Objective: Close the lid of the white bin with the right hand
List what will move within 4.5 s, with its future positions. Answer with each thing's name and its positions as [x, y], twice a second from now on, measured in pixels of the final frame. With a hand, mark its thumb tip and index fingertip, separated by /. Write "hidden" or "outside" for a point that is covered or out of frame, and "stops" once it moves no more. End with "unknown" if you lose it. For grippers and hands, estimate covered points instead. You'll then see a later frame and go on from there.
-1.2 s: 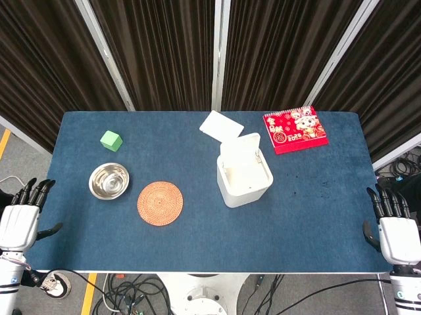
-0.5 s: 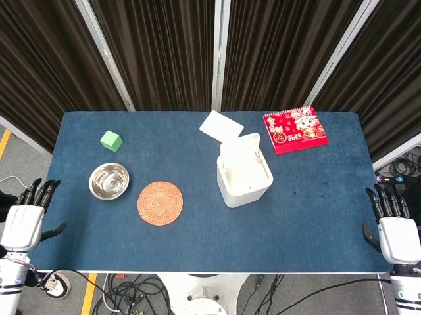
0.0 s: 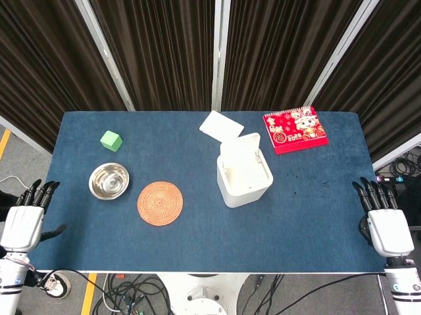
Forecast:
right robot hand: [362, 222]/[353, 182] [320, 176]/[301, 140] [280, 158]/[255, 127] [262, 159]/[239, 131] [258, 164]/[235, 139] [263, 178]/[240, 154] [266, 187]/[243, 164] [273, 192]/[249, 169] [309, 192]/[289, 164] [382, 214]/[378, 177]

